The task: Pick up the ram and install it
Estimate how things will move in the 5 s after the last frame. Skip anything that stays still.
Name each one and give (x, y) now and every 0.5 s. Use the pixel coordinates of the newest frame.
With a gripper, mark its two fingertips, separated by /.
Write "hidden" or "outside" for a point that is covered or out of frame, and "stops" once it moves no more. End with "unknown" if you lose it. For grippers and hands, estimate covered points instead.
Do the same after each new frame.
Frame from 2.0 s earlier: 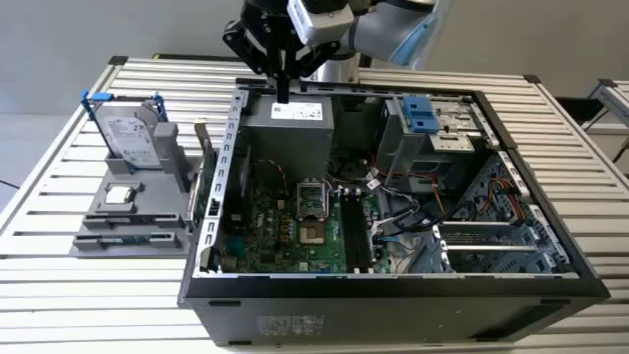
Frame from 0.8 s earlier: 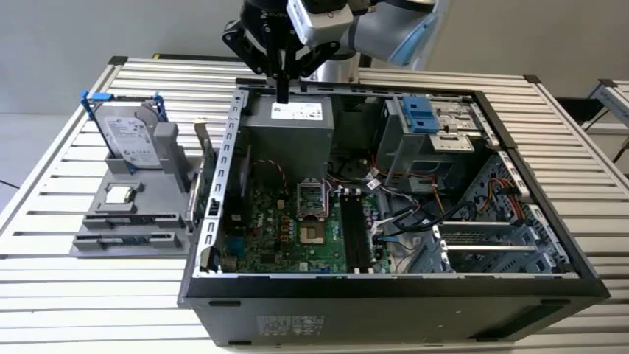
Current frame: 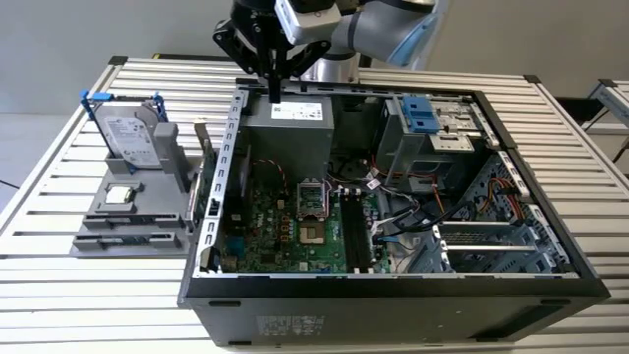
gripper: (278, 99)/(278, 99) (272, 99)/(272, 99) (266, 99)/(266, 99) (261, 99)/(261, 99) (255, 98)/(255, 98) (250, 98)/(250, 98) (245, 98)/(245, 98) (240, 98)/(240, 98) (236, 98)/(236, 98) (231, 98)/(231, 98) (228, 98)/(228, 98)

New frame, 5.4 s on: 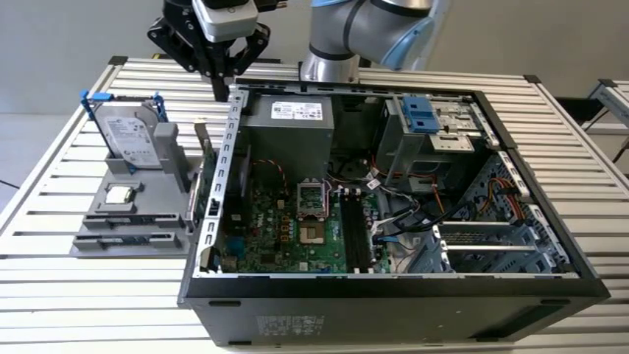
gripper: (225, 97)/(225, 97) (221, 97)/(221, 97) (216, 97)/(216, 97) (211, 97)/(211, 97) (207, 97)/(207, 97) (204, 97)/(204, 97) (202, 97)/(202, 97) (199, 97)/(199, 97) stops

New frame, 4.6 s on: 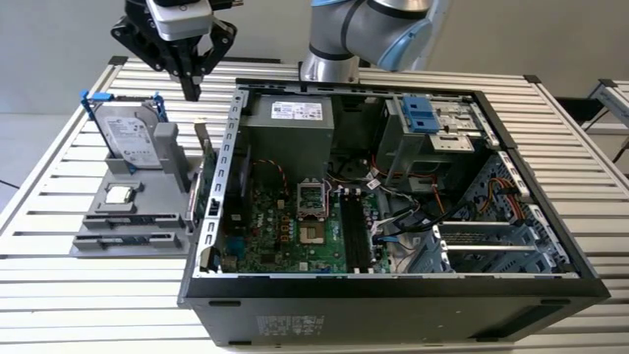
gripper: (195, 97)/(195, 97) (194, 97)/(194, 97) (193, 97)/(193, 97) (191, 96)/(191, 96) (189, 96)/(189, 96) (188, 96)/(188, 96) (187, 96)/(187, 96) (186, 97)/(186, 97) (184, 96)/(184, 96) (178, 96)/(178, 96) (172, 96)/(172, 96)

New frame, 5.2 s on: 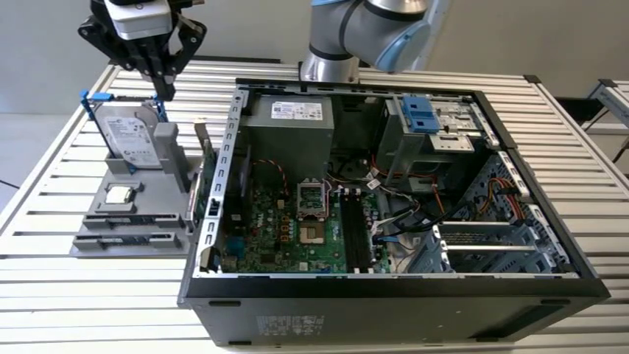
gripper: (170, 96)/(170, 96) (164, 96)/(164, 96) (160, 96)/(160, 96) (157, 96)/(157, 96) (154, 96)/(154, 96) (152, 96)/(152, 96) (151, 96)/(151, 96) stops

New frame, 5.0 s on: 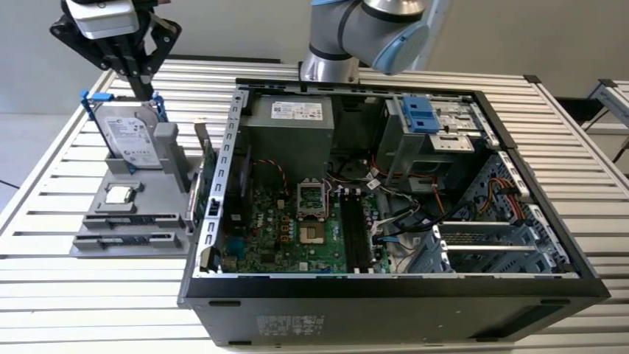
gripper: (147, 96)/(147, 96) (146, 96)/(146, 96) (145, 96)/(145, 96) (144, 96)/(144, 96) (142, 96)/(142, 96) (141, 96)/(141, 96) (141, 96)/(141, 96) (140, 96)/(140, 96) (137, 96)/(137, 96) (135, 96)/(135, 96) (131, 96)/(131, 96)

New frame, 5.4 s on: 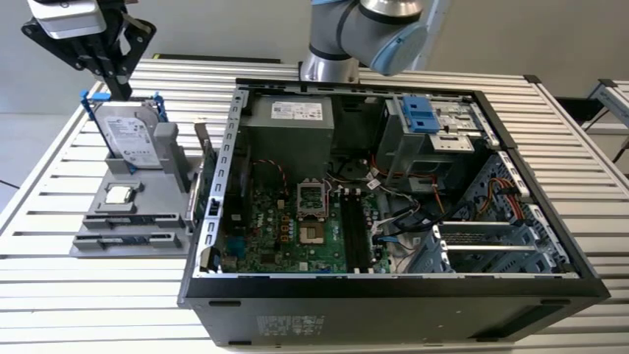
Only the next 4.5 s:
gripper: (125, 96)/(125, 96) (119, 96)/(119, 96) (113, 96)/(113, 96) (107, 96)/(107, 96) (104, 96)/(104, 96) (101, 95)/(101, 95) (101, 96)/(101, 96) (100, 97)/(100, 97) stops

